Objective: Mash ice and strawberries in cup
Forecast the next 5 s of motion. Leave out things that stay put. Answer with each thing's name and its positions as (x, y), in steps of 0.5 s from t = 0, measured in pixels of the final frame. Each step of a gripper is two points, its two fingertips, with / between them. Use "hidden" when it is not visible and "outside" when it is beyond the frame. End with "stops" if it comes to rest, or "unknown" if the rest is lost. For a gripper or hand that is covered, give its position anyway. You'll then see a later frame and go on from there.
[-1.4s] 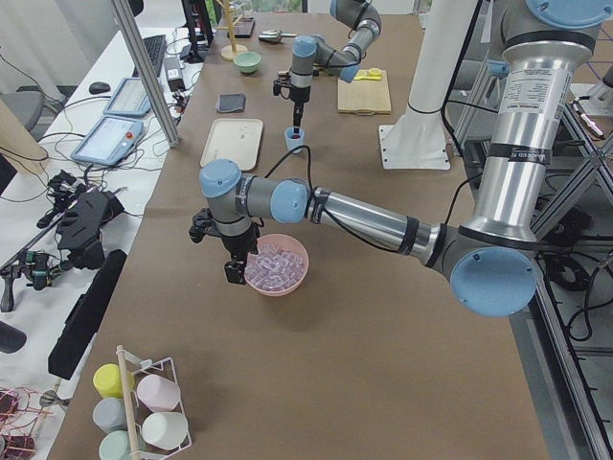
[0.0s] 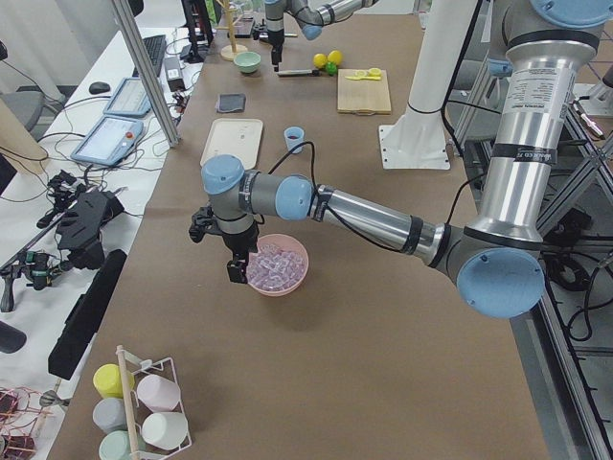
steel muddler with black tip: (299, 73) (299, 73) (299, 73) (299, 73) (298, 72) (292, 65) (291, 63) (290, 69) (291, 78) (291, 87) (290, 98)
robot's right gripper: (277, 72)/(280, 64) (279, 70)/(282, 61) (285, 76)/(286, 68) (290, 79)/(290, 71) (290, 79)/(290, 76) (283, 70)/(283, 67) (280, 64)/(278, 61) (283, 65)/(281, 63) (283, 72)/(280, 71) (283, 80)/(280, 79) (278, 89)/(276, 88)

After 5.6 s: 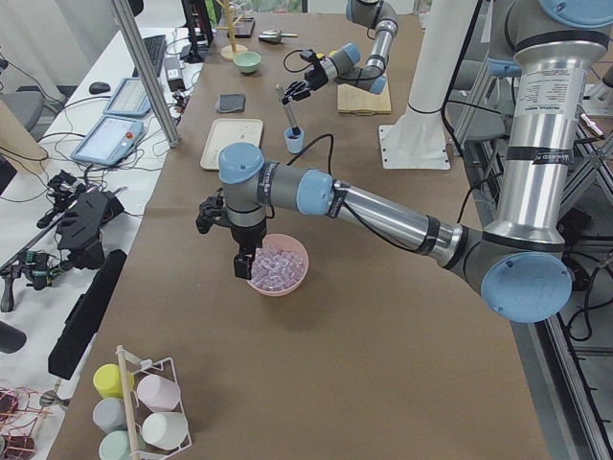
steel muddler with black tip: (288, 112) (289, 114) (289, 115) (288, 112) (287, 110) (288, 113) (288, 115) (281, 103) (268, 75) (277, 72) (286, 69)
robot's right gripper: (280, 103)/(278, 101) (282, 108)/(279, 106) (281, 104)/(279, 102) (280, 92)/(277, 90) (280, 104)/(277, 101) (281, 110)/(278, 108) (281, 111)/(279, 108) (271, 89)/(268, 86) (257, 69)/(254, 66) (270, 64)/(269, 61) (278, 73)/(279, 70)

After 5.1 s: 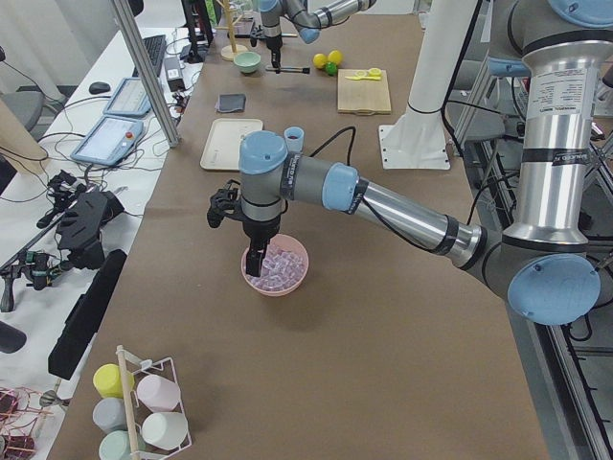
robot's left gripper: (255, 275)/(265, 245) (255, 273)/(265, 243) (254, 271)/(264, 242) (255, 272)/(264, 242) (252, 278)/(261, 248) (255, 284)/(261, 253) (258, 294)/(263, 262) (267, 313)/(270, 280) (277, 327)/(278, 293) stops
robot's right gripper: (279, 74)/(279, 70) (283, 81)/(283, 77) (284, 82)/(285, 79) (282, 82)/(283, 72) (268, 49)/(270, 41) (281, 17)/(281, 10) (300, 7)/(299, 0) stops

